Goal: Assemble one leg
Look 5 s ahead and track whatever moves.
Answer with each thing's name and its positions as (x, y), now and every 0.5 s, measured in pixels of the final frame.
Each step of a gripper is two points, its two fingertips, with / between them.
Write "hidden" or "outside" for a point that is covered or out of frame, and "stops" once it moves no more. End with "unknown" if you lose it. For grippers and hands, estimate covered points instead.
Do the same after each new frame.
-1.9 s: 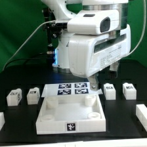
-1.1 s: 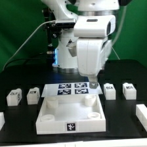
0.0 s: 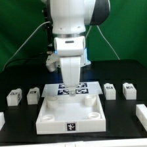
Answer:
white square tabletop: (71, 114) (71, 114) (70, 115) (70, 116) (81, 119) (104, 123) (110, 124) stops
robot gripper: (72, 96)/(72, 84) (70, 107)/(69, 93) (69, 104)/(69, 98) (69, 103)/(69, 99) (78, 106)/(78, 102) (97, 111)/(97, 107) (103, 112)/(102, 108) (103, 114)/(101, 105) (104, 115)/(103, 101) (107, 107)/(115, 94) (111, 99)/(127, 88)

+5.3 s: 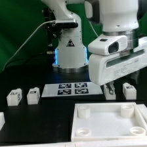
white table leg with tags: (130, 91) (130, 91) (130, 91) (130, 91) (130, 91) (130, 91) (131, 91) (132, 91) (131, 89) (126, 74) (119, 61)
robot gripper: (113, 94)/(135, 84) (116, 92)/(137, 84) (119, 89)/(139, 85) (119, 90)/(139, 86) (119, 90)/(140, 88) (119, 92)/(141, 90) (122, 93)/(139, 91) (125, 92)/(137, 91) (125, 90)/(137, 89) (120, 74)/(133, 72) (112, 58)/(126, 55)

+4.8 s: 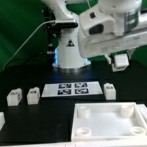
white table leg with tags: (120, 62) (116, 59) (124, 63) (135, 68) (137, 76) (137, 89) (138, 106) (137, 113) (141, 116) stops
robot gripper: (113, 60)/(127, 57) (109, 54)/(125, 51) (116, 58)/(132, 54) (127, 61)/(142, 57) (128, 70)/(145, 65) (127, 82)/(145, 77) (128, 99)/(146, 94) (128, 107)/(146, 102) (132, 109)/(146, 104) (131, 109)/(146, 104) (124, 110)/(146, 102)

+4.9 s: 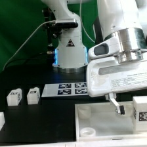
white table leg with tags: (142, 116) (142, 116) (142, 116) (142, 116) (142, 116) (142, 116) (142, 116) (140, 115) (140, 116) (139, 116) (142, 115)
robot gripper: (124, 110)/(146, 102) (124, 110)/(146, 102) (122, 95)/(146, 86) (125, 89)/(146, 82) (126, 92)/(146, 86) (122, 101)/(146, 95) (122, 110)/(146, 105) (131, 110)/(146, 106) (131, 109)/(146, 107) (130, 106)/(145, 112) (137, 104)/(146, 112)

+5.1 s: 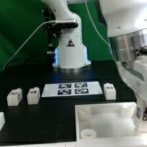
white table leg with tags: (143, 115) (141, 116) (141, 116) (141, 116) (143, 117) (141, 117) (139, 117) (139, 117) (139, 117) (139, 117) (138, 116)
robot gripper: (139, 104)/(146, 112) (134, 103)/(146, 119) (129, 107)/(146, 114) (126, 109)/(146, 109) (134, 109)/(146, 109) (131, 109)/(146, 110) (130, 108)/(146, 108) (129, 108)/(146, 110) (128, 110)/(146, 110) (126, 112)/(146, 106) (124, 112)/(146, 107)

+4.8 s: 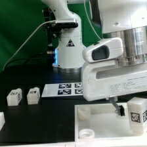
white table leg with tags: (138, 117) (136, 116) (141, 116) (139, 118) (139, 118) (139, 118) (137, 117) (138, 118) (140, 118) (142, 118) (142, 118)
robot gripper: (124, 113)/(146, 105) (125, 110)/(146, 109) (131, 107)/(146, 113) (132, 105)/(146, 116) (127, 107)/(146, 117) (123, 112)/(146, 111) (126, 114)/(146, 109) (128, 111)/(146, 113) (131, 107)/(146, 118) (135, 104)/(146, 121) (132, 108)/(146, 115)

